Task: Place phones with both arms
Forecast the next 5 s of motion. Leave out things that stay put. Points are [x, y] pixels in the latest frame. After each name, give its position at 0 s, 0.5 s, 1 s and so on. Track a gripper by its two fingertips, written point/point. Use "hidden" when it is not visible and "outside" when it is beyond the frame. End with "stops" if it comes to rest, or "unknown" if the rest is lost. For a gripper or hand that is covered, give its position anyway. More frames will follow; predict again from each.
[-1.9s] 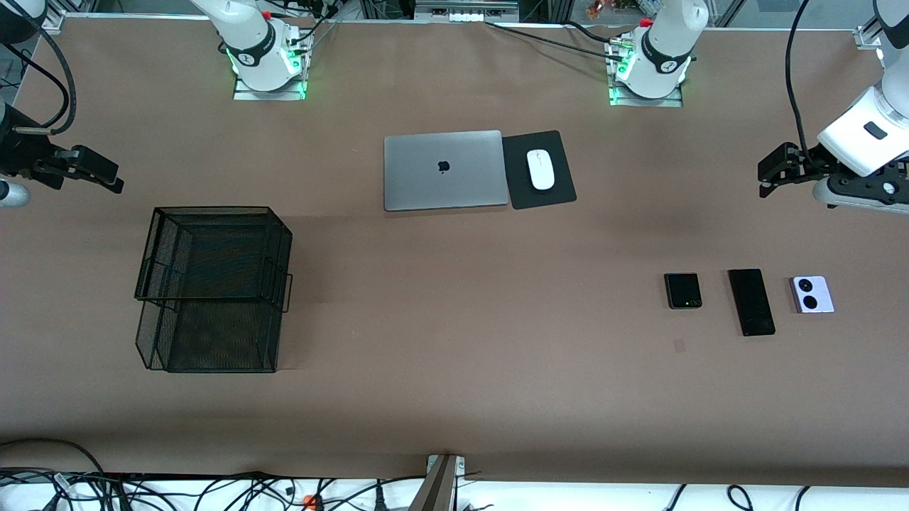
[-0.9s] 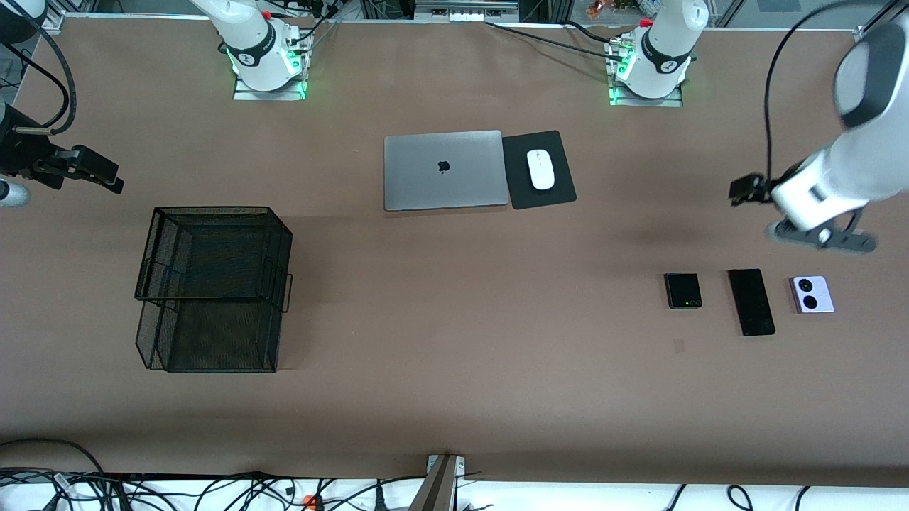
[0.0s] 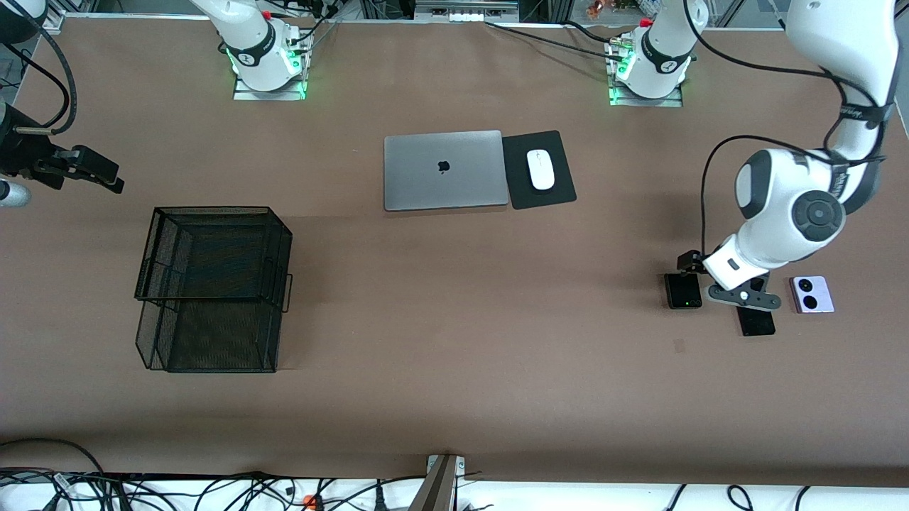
small black folded phone: [683, 291] [683, 291] [683, 291] [683, 291] [678, 286] hidden hidden hidden hidden hidden [462, 274]
robot's left gripper: [683, 273]/[724, 280] [672, 281]/[711, 285] [665, 289]/[701, 291] [667, 291]/[697, 292] [658, 281]/[691, 283] [582, 267]/[617, 274] [474, 267]/[507, 272] [442, 267]/[472, 273] [443, 267]/[479, 274] [478, 266]/[519, 268] [586, 284]/[631, 279]

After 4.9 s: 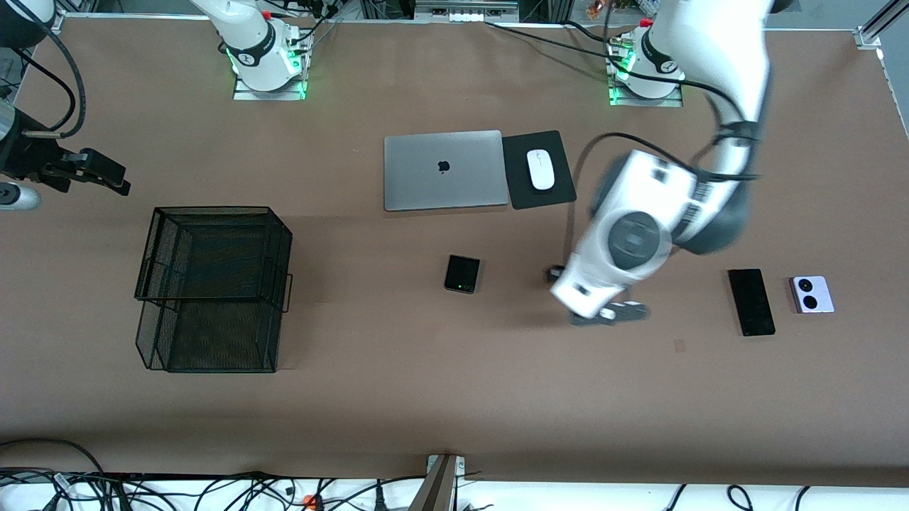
small black folded phone: [462, 274] [462, 274] [462, 274] [462, 274] [462, 274] [462, 274] [462, 274] [460, 277] [458, 270] [389, 263] [305, 256]
long black smartphone: [751, 302] [751, 302] [751, 302] [751, 302] [751, 302] [751, 302] [751, 302] [751, 305] [752, 305] [695, 299] [624, 291]
robot's left gripper: [555, 277]/[600, 273] [641, 290]/[687, 287] [748, 293]/[801, 291] [758, 308]/[803, 307] [739, 305]/[778, 301] [733, 300]/[771, 296] [730, 297]/[760, 295] [731, 298]/[762, 296] [736, 297]/[770, 297] [685, 290]/[719, 297] [607, 275]/[637, 284]
robot's right gripper: [69, 188]/[125, 191] [164, 206]/[217, 207] [340, 207]/[388, 212] [436, 206]/[478, 215] [441, 244]/[479, 251] [445, 260]/[480, 266] [443, 266]/[478, 272] [446, 269]/[475, 275] [444, 261]/[476, 268] [403, 242]/[440, 247] [282, 245]/[321, 244]

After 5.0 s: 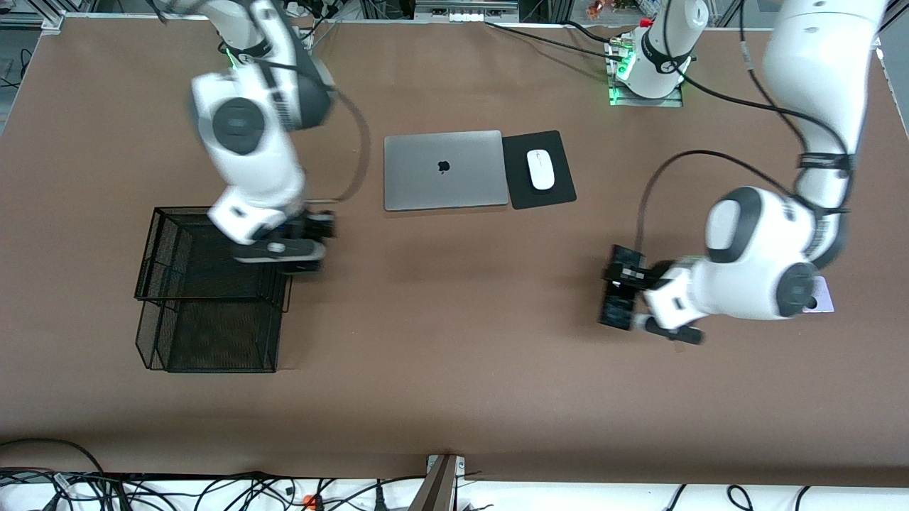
small black folded phone: [301, 255] [247, 257] [192, 259] [185, 261] [186, 263] [186, 263] hidden [186, 263] stops
long black smartphone: [621, 291] [548, 286] [476, 282] [460, 277] [455, 273] stops
robot's left gripper: [602, 273]/[632, 282] [503, 275]/[534, 281] [449, 272]/[479, 273] [438, 266]/[467, 265] [432, 260]/[467, 261] [464, 267]/[503, 265] [569, 275]/[613, 265] [672, 274]/[716, 268] [741, 289]/[785, 284] [832, 300]/[878, 297] [805, 304]/[845, 303]
robot's right gripper: [276, 244]/[315, 243] [171, 235]/[209, 230] [162, 248]/[197, 242] [161, 260]/[201, 255] [151, 266]/[194, 261] [140, 261]/[187, 257] [196, 259]/[243, 257] [341, 260]/[385, 262] [431, 250]/[471, 251] [441, 261]/[479, 259] [434, 268]/[470, 266]

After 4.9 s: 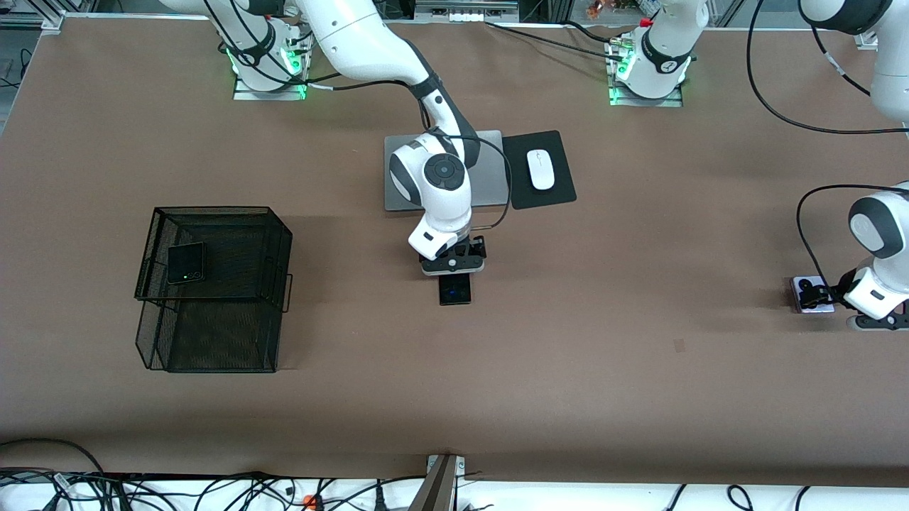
long black smartphone: [453, 271] [453, 271] [456, 272] [458, 265] [423, 257] [323, 253] [236, 247] [228, 243] [229, 247] stops
lavender folded phone: [811, 294] [812, 294] [813, 295] [817, 296] [804, 300] [704, 299] [608, 295] hidden hidden [467, 282] [467, 282]
robot's left gripper: [804, 305]/[845, 304] [796, 298]/[834, 297] [793, 297]/[827, 296] [794, 297]/[827, 296] [798, 293]/[833, 295] [695, 303]/[730, 319] [542, 277]/[577, 286] [465, 288]/[497, 295] [449, 277]/[480, 283] [463, 281]/[500, 287] [565, 274]/[611, 270]
robot's right gripper: [434, 268]/[470, 265] [437, 265]/[473, 263] [442, 265]/[472, 263] [443, 259]/[474, 257] [422, 242]/[458, 241] [293, 243]/[331, 242] [203, 232]/[239, 228] [207, 227]/[242, 223] [206, 239]/[241, 236] [205, 240]/[247, 237] [191, 238]/[237, 234]

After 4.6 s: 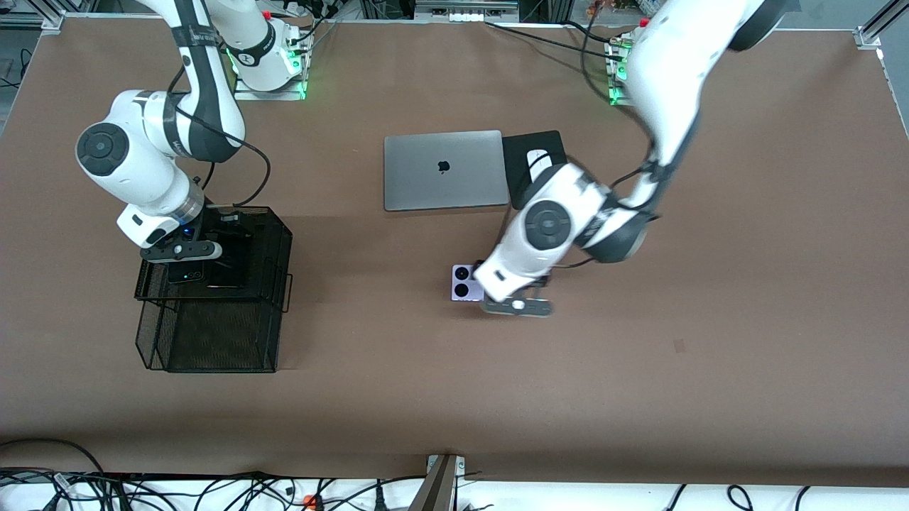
lavender folded phone: [467, 282] [467, 282] [467, 282] [467, 282] [467, 282] [467, 282] [467, 282] [467, 282] [457, 275] [443, 265] [395, 265]
robot's left gripper: [483, 280]/[523, 283] [592, 276]/[639, 273] [697, 249]/[754, 251] [772, 215]/[832, 219] [774, 193]/[834, 196] stops
robot's right gripper: [204, 241]/[246, 239] [184, 237]/[233, 233] [295, 232]/[342, 238] [417, 244]/[459, 252] [446, 252]/[483, 262] [450, 263]/[486, 271] [451, 268]/[486, 276] [453, 270]/[484, 277] [451, 272]/[482, 279] [449, 253]/[485, 262] [371, 240]/[413, 246]

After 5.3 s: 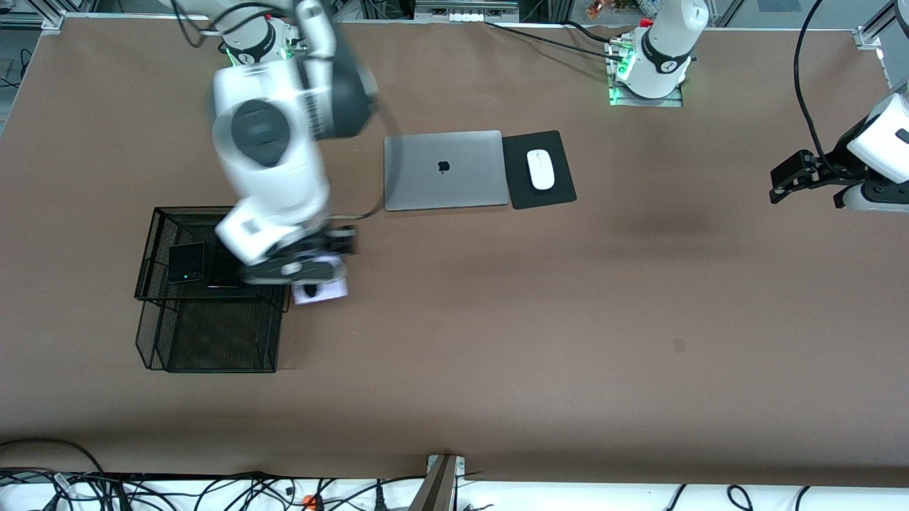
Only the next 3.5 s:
lavender folded phone: [320, 280] [195, 316] [193, 341] [213, 345] stops
robot's right gripper: [284, 259]/[330, 260] [162, 297]/[206, 295] [170, 324]/[208, 324] [193, 326]/[228, 327] [175, 332]/[216, 333] [143, 303]/[191, 300] [107, 255]/[163, 252] [69, 195]/[126, 194]

